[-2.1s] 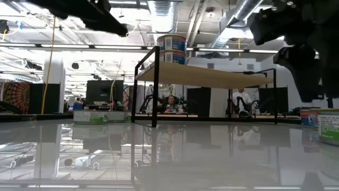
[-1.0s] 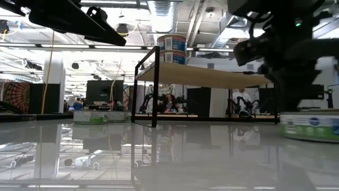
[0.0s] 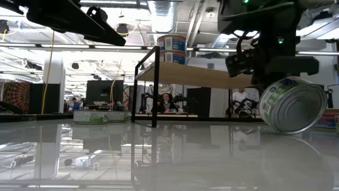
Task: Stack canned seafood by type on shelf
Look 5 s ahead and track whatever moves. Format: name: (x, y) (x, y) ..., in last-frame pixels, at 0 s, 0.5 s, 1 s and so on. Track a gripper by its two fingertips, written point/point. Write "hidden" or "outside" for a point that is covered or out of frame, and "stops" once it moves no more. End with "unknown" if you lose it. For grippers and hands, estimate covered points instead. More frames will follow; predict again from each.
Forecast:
green tuna can: (293, 106) (303, 121) (307, 127) (307, 127) (304, 127) (293, 122) (314, 104) (299, 105) (296, 103) (297, 104) (300, 105)
robot's left gripper: (125, 43)/(106, 36) (125, 42)/(106, 35) (123, 44)/(103, 38) (123, 46)/(106, 41) (124, 46)/(107, 42) (123, 47)/(107, 43) (123, 47)/(107, 42) (123, 46)/(105, 40) (122, 47)/(102, 39) (117, 45)/(92, 32) (106, 30)/(75, 5)
robot's right gripper: (271, 125)/(270, 124) (266, 121)/(266, 121) (264, 97)/(264, 98) (327, 93)/(317, 93) (331, 124)/(315, 115) (312, 127)/(308, 123) outside (333, 104)/(329, 103) (318, 5)/(279, 28) (303, 36)/(247, 56) (325, 76)/(263, 78)

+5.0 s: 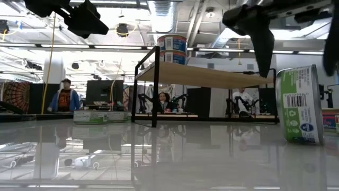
green tuna can: (300, 105) (299, 105) (287, 90) (242, 49) (222, 50) (221, 64) (222, 69) (223, 72) stops
robot's left gripper: (106, 30)/(75, 5) (108, 34)/(80, 12) (134, 9)/outside (139, 29)/(109, 8) (136, 18)/outside (136, 31)/(113, 25) (137, 34)/(115, 29) (132, 51)/(117, 53) (94, 70)/(80, 72) (82, 83)/(75, 87) (84, 91)/(76, 101)
robot's right gripper: (325, 76)/(263, 78) (311, 100)/(278, 98) (296, 90)/(277, 91) (238, 36)/(233, 41) (218, 44)/(219, 49) (219, 62)/(222, 68) (224, 59)/(230, 66) (229, 31)/(233, 36) (230, 32)/(232, 38) (218, 51)/(221, 57) (211, 51)/(214, 55)

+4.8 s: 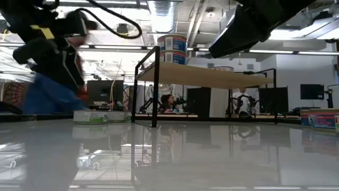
green tuna can: (91, 117) (91, 117) (90, 115) (87, 108) (84, 106) (81, 106) (83, 99) (92, 80) (100, 61) (155, 20) (181, 8)
robot's left gripper: (83, 84)/(77, 90) (84, 104)/(74, 115) (80, 114)/(78, 116) (67, 123)/(67, 123) (70, 88)/(70, 88) (93, 79)/(73, 81) (88, 103)/(62, 105) (73, 100)/(61, 99) (104, 62)/(94, 58) (165, 23)/(160, 19) (182, 6)/(180, 1)
robot's right gripper: (211, 52)/(213, 56) (212, 51)/(214, 55) (211, 54)/(214, 58) (210, 58)/(214, 61) (210, 58)/(214, 62) (214, 55)/(216, 60) (212, 53)/(215, 58) (215, 54)/(218, 60) (222, 38)/(222, 47) (208, 3)/(208, 17) (201, 9)/(202, 21)

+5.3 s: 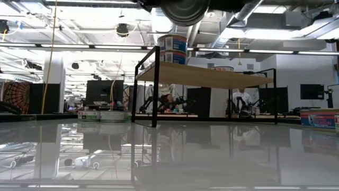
green tuna can: (185, 4) (184, 6) (206, 13) (221, 30) (221, 51) (222, 58) (221, 62) stops
robot's left gripper: (184, 2)/outside (184, 4)/outside outside outside outside outside outside (136, 18)/(120, 15) (137, 22)/(123, 18) (138, 27)/(130, 25) (139, 22)/(131, 21)
robot's right gripper: outside/(194, 6) outside/(193, 2) outside/(215, 6) (226, 27)/(230, 33) (219, 47)/(223, 54) (219, 51)/(225, 60) (221, 55)/(229, 65) (237, 45)/(244, 52) (284, 66)/(282, 73) outside outside

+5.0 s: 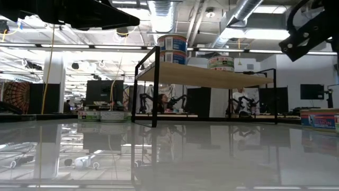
green tuna can: (337, 124) hidden hidden hidden hidden hidden hidden hidden hidden hidden (219, 34)
robot's left gripper: (139, 22)/(131, 21) (139, 22)/(131, 22) (139, 23)/(131, 22) (139, 22)/(131, 22) (138, 23)/(128, 21) (136, 23)/(121, 18) (136, 24)/(122, 20) (137, 25)/(123, 21) (133, 8)/outside (134, 14)/(104, 3) (134, 30)/(111, 24)
robot's right gripper: outside outside outside (338, 90)/(336, 89) outside outside outside outside (308, 58)/(306, 64) (239, 19)/(241, 27) (221, 28)/(224, 33)

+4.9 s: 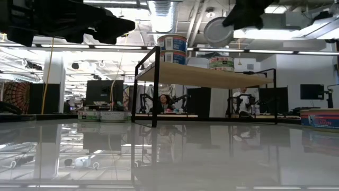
green tuna can: (219, 32) (219, 42) (220, 46) (221, 48) (221, 50) (222, 50) (224, 49) (224, 49) (223, 50) (223, 51) (223, 53)
robot's left gripper: (133, 27)/(109, 19) (132, 32)/(108, 24) (132, 37)/(108, 30) (132, 41)/(109, 33) (132, 41)/(110, 33) (133, 41)/(111, 34) (133, 41)/(112, 34) (133, 42)/(112, 35) (133, 42)/(112, 36) (131, 39)/(108, 31) (114, 46)/(103, 41)
robot's right gripper: (223, 24)/(227, 30) (222, 37)/(225, 43) (220, 41)/(223, 48) (225, 41)/(228, 48) (223, 50)/(227, 60) (228, 42)/(231, 53) (230, 39)/(233, 51) (232, 41)/(235, 53) (231, 39)/(235, 53) (235, 41)/(240, 56) (249, 34)/(254, 45)

